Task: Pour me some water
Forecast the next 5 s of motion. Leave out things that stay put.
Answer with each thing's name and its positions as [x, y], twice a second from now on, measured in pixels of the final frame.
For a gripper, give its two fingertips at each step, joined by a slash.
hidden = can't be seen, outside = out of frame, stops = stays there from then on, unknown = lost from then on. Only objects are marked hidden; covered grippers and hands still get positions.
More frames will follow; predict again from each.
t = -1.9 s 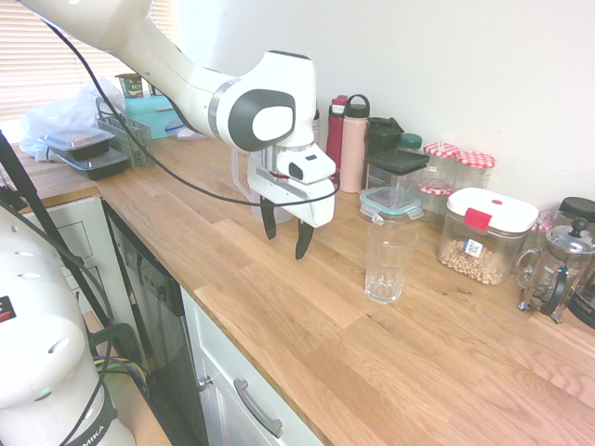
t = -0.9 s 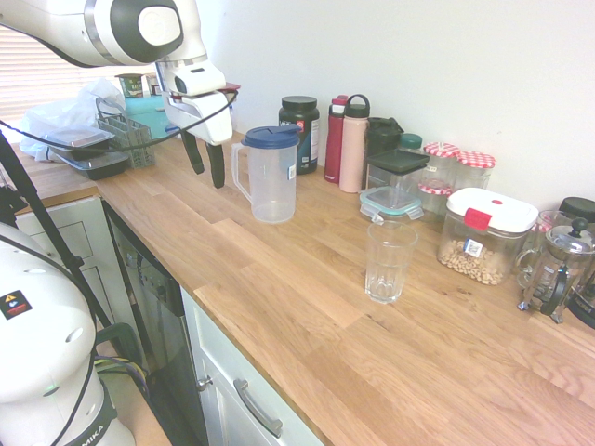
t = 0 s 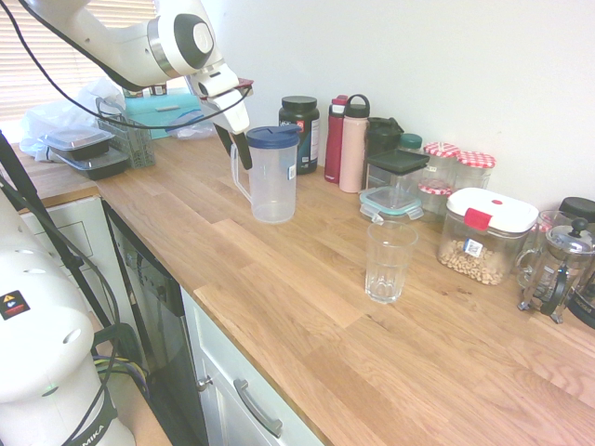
clear pitcher with blue lid: [271, 174] [271, 174] [271, 174] [267, 171] [253, 174] [242, 188] [256, 232] [294, 287] [358, 305] [417, 293] [436, 277]
gripper: [247, 161]/[234, 152] [252, 168]/[241, 159] [248, 165]/[242, 161] [247, 164]/[245, 163] [224, 159]/[221, 158] [223, 178]/[219, 178] [235, 212]/[229, 212] [287, 290]/[279, 290] [366, 307]/[358, 308] [441, 261]/[434, 262] [450, 232]/[443, 234]

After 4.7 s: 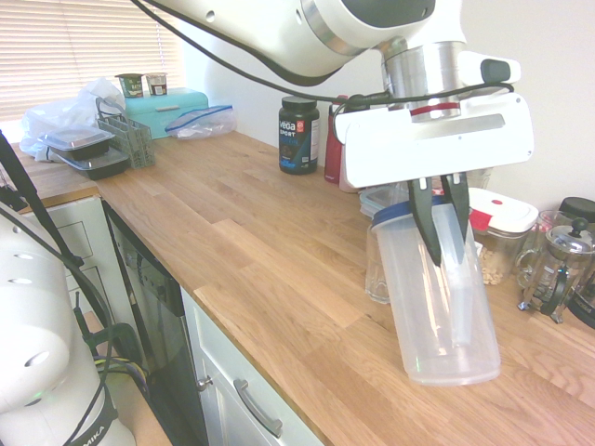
clear pitcher with blue lid: [435, 288] [437, 271] [438, 256] [437, 249] [441, 247] [451, 252] [428, 269] [350, 246] [280, 193] [255, 171] [260, 162]
gripper: [450, 251]/[442, 253] [446, 222]/[439, 224] [440, 202]/[433, 205] [444, 197]/[436, 199] [447, 220]/[439, 221] [443, 231]/[435, 230] [412, 269]/[406, 267] [345, 252]/[340, 250] [245, 188]/[241, 187] [230, 166]/[227, 165] [239, 154]/[237, 153]

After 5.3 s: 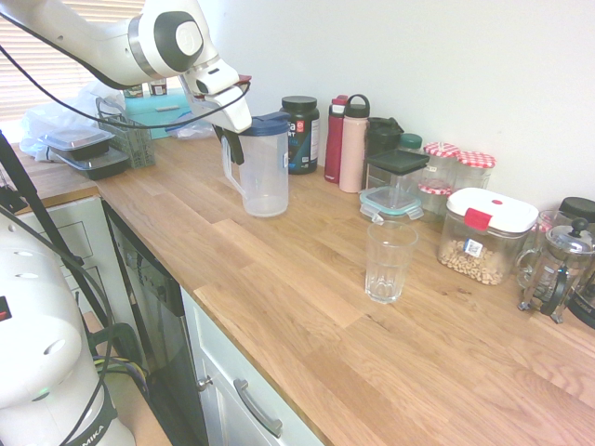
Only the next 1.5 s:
gripper: [239, 157]/[237, 156] [243, 163]/[241, 162] [245, 163]/[243, 161] [235, 167]/[225, 164]

